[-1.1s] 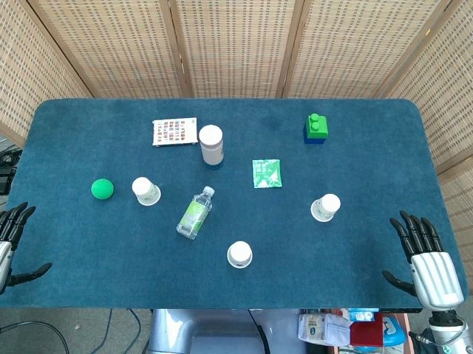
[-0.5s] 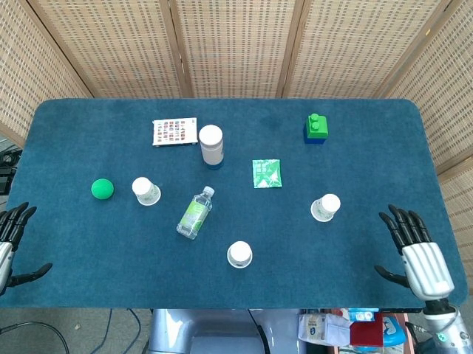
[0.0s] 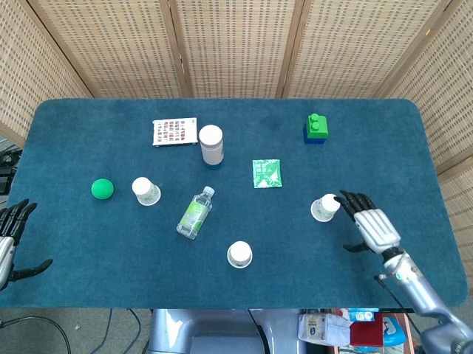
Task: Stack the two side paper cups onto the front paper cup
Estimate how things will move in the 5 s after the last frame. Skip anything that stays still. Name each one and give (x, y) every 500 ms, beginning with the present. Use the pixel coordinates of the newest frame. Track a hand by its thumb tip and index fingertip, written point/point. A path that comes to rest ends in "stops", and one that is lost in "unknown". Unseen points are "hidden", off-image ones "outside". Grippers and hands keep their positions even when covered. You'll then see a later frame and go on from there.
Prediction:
white paper cup: (325, 208) (325, 208) (325, 208) (323, 210) (305, 215) (257, 237) (239, 251) (237, 251) (239, 253) stops
left robot hand: (52, 260)/(37, 204) (52, 259)/(36, 203) (51, 259)/(36, 202) (53, 259)/(37, 202) (54, 259)/(39, 202) (54, 259)/(39, 203) (53, 259)/(38, 202) (53, 259)/(38, 202) (53, 259)/(38, 202) (58, 254)/(45, 197) (85, 232)/(79, 177)
right robot hand: (343, 246)/(335, 198) (334, 231)/(327, 189) (336, 223)/(330, 192) (332, 220)/(330, 196) (315, 224)/(313, 201) (269, 245)/(261, 221) (252, 257)/(240, 234) (248, 257)/(237, 234) (254, 257)/(238, 225) (279, 256)/(256, 207) (350, 253)/(343, 203)

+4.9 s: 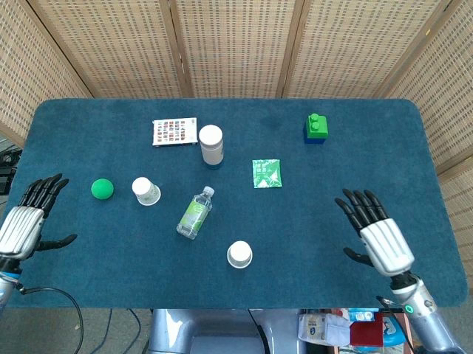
white paper cup: (146, 191) (146, 191) (146, 191) (148, 190) (149, 190) (154, 181) (205, 238) (226, 243) (237, 249) (240, 251) (239, 254)
left robot hand: (77, 236)/(69, 180) (115, 215)/(121, 164) (133, 205)/(139, 166) (141, 197)/(145, 174) (143, 195)/(146, 175) (146, 190)/(151, 167) (190, 246)/(208, 223) (213, 249)/(231, 229) (226, 254)/(245, 234) (227, 257)/(252, 232) (207, 240)/(233, 196)
right robot hand: (344, 249)/(336, 199) (375, 268)/(375, 216) (376, 265)/(377, 213) (375, 263)/(376, 212) (378, 263)/(380, 211) (377, 263)/(378, 212) (378, 262)/(381, 210) (382, 260)/(388, 208) stops

